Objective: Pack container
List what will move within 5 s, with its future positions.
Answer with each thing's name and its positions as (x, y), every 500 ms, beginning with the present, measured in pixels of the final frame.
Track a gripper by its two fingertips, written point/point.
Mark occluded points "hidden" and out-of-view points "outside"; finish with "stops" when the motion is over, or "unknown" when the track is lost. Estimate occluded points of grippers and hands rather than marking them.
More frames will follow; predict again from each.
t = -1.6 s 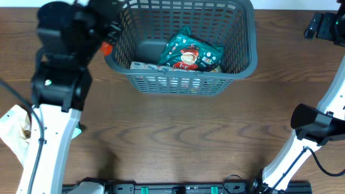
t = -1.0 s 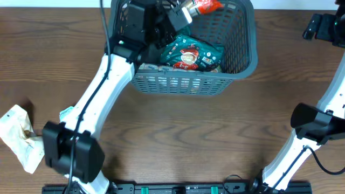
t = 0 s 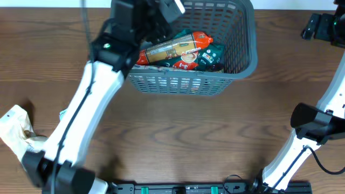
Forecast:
small light teal packet: (70, 124) (70, 124) (70, 124) (70, 124) (70, 124) (72, 124) (68, 116) (62, 36) (130, 14) (159, 30) (154, 42)
left gripper: (157, 13)/(166, 37) (106, 50)/(120, 67) (54, 87)/(74, 96) (55, 112)/(78, 110) (60, 119)/(83, 115) (65, 124)/(78, 119) (62, 117)/(73, 112) (57, 33)/(67, 38) (125, 11)/(133, 20) (157, 23)/(165, 34) (156, 28)/(165, 43)

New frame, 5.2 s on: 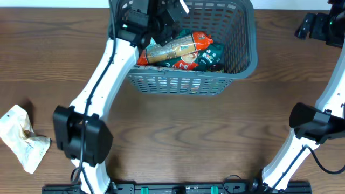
crumpled white pouch: (22, 138) (22, 138) (22, 138) (22, 138) (22, 138) (23, 138) (24, 138) (26, 136) (32, 112) (42, 71) (51, 31)
left gripper: (156, 26)/(165, 43) (150, 14)/(162, 34) (99, 2)/(111, 28) outside (8, 116)/(33, 117) (13, 124)/(43, 126) (17, 130)/(43, 129) (22, 134)/(40, 130) (30, 109)/(43, 107) (39, 67)/(51, 69) (47, 25)/(59, 30)

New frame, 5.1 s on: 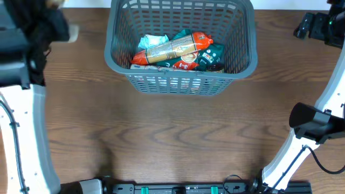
crumpled white pouch: (53, 23) (154, 10) (173, 33) (163, 51) stops
left gripper: (49, 16)/(60, 23) (142, 8)/(150, 19) (162, 32)/(168, 44) (157, 46)/(162, 60) (127, 32)/(140, 55) (71, 26)/(98, 49) (67, 49)/(98, 66) (77, 80)/(108, 90) (85, 98)/(116, 103) (86, 102)/(117, 108) (86, 103)/(116, 110)
right gripper: (295, 36)/(307, 15) (295, 36)/(307, 15) (295, 36)/(307, 15) (295, 36)/(307, 15) (285, 33)/(300, 12) (264, 25)/(284, 6) (250, 46)/(275, 27) (239, 74)/(268, 56) (231, 105)/(264, 92) (231, 118)/(265, 107) (232, 121)/(266, 110)

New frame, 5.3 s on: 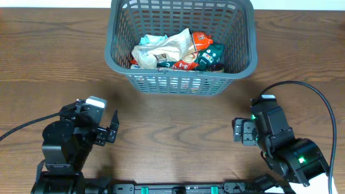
left gripper: (86, 103)/(116, 110) (86, 103)/(116, 110) (86, 103)/(116, 110) (86, 103)/(116, 110) (86, 103)/(116, 110) (86, 103)/(116, 110) (86, 103)/(116, 110) (88, 110)/(121, 120) (93, 110)/(126, 121) (100, 105)/(131, 115) (101, 104)/(132, 114)
right gripper: (233, 121)/(267, 110) (247, 117)/(280, 110) (242, 113)/(279, 112) (239, 106)/(276, 106) (234, 110)/(272, 105) stops

